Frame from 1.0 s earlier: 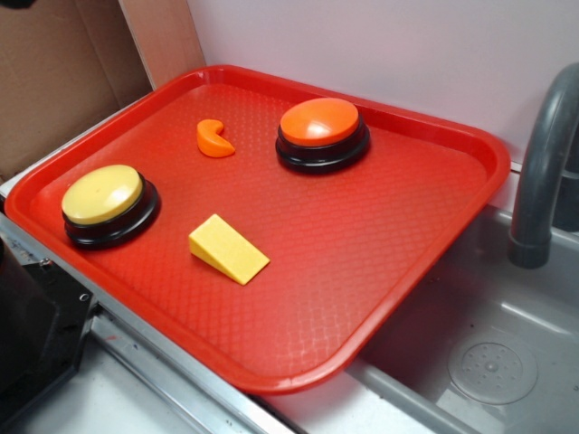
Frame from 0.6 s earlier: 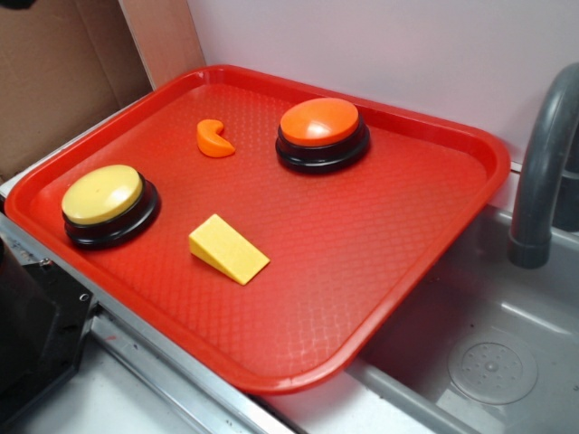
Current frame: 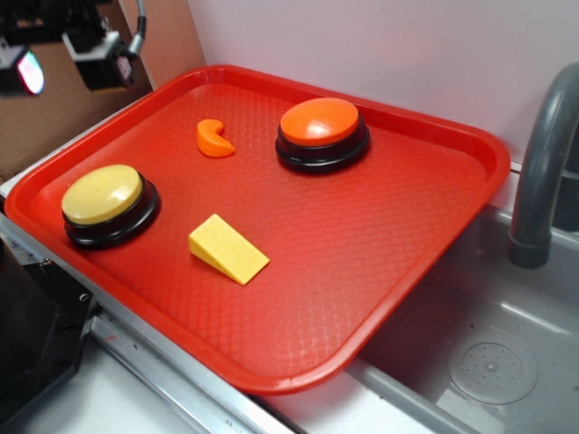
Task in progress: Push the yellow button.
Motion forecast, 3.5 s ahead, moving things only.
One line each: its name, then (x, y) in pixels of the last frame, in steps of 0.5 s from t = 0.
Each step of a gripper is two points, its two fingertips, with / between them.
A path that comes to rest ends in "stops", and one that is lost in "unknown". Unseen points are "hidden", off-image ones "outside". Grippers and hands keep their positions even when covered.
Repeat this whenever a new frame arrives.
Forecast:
robot's right gripper: (48, 93)/(117, 87) (58, 147)/(128, 134) (66, 174)/(132, 172) (73, 186)/(137, 180) (37, 151)/(103, 147) (29, 129)/(96, 130) (29, 124)/(93, 129) (33, 115)/(91, 122)

